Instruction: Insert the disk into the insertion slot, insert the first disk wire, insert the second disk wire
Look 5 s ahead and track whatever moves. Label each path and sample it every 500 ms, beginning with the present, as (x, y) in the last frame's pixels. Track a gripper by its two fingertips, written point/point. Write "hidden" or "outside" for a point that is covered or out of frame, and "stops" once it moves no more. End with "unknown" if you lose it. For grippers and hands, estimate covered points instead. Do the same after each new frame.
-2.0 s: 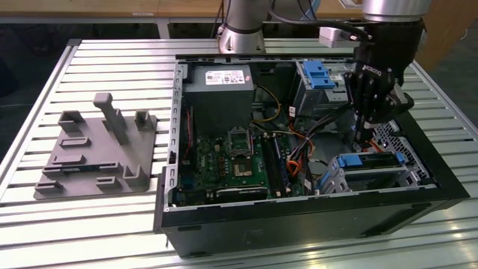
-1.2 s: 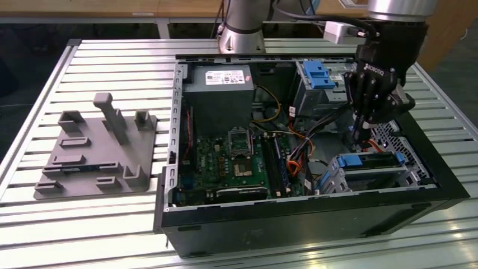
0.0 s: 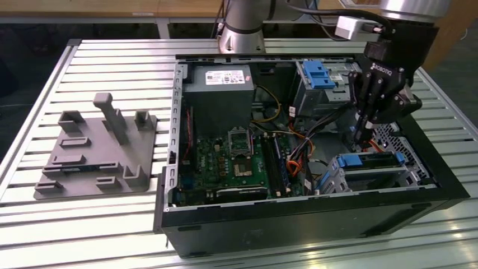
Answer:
gripper: (360, 138)/(361, 139) (359, 138)/(361, 139) (355, 132)/(356, 134) (352, 128)/(353, 129) (352, 127)/(354, 128) (354, 129)/(355, 131) (355, 130)/(356, 132) (354, 129)/(357, 133) (353, 127)/(359, 134) (356, 128)/(362, 135) (362, 133)/(369, 140)

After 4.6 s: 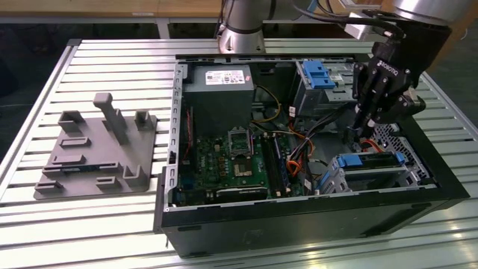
gripper: (357, 129)/(363, 136) (364, 134)/(370, 141) (367, 135)/(374, 141) (363, 135)/(369, 141) (363, 130)/(369, 136) (363, 127)/(369, 133) (356, 127)/(362, 133) (357, 128)/(363, 134) (359, 129)/(366, 135) (360, 133)/(367, 139) (359, 133)/(366, 140)

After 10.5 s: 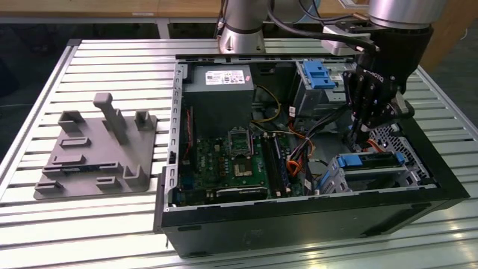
gripper: (356, 138)/(358, 139) (357, 138)/(358, 139) (356, 138)/(357, 140) (355, 138)/(357, 139) (352, 133)/(354, 134) (350, 129)/(351, 131) stops

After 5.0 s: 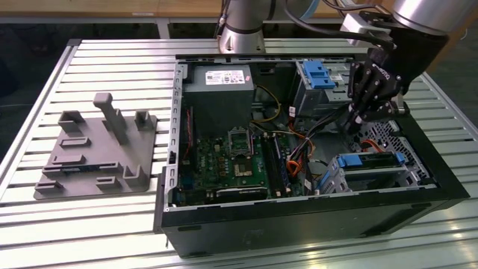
gripper: (349, 127)/(350, 129) (351, 128)/(352, 130) (354, 129)/(355, 131) (356, 130)/(357, 132) (359, 132)/(360, 133) (364, 132)/(365, 134) (367, 136)/(368, 138) stops

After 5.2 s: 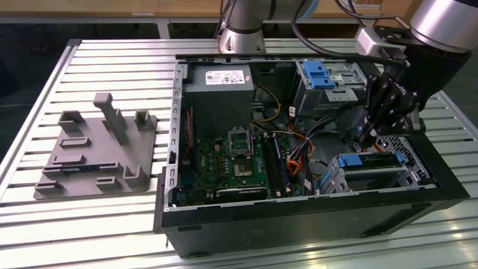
gripper: (363, 139)/(364, 141) (361, 140)/(362, 142) (361, 140)/(362, 142) (362, 140)/(363, 142) (365, 140)/(366, 142) (369, 143)/(370, 145) (372, 146)/(373, 148) (372, 146)/(373, 148) (373, 148)/(374, 150) stops

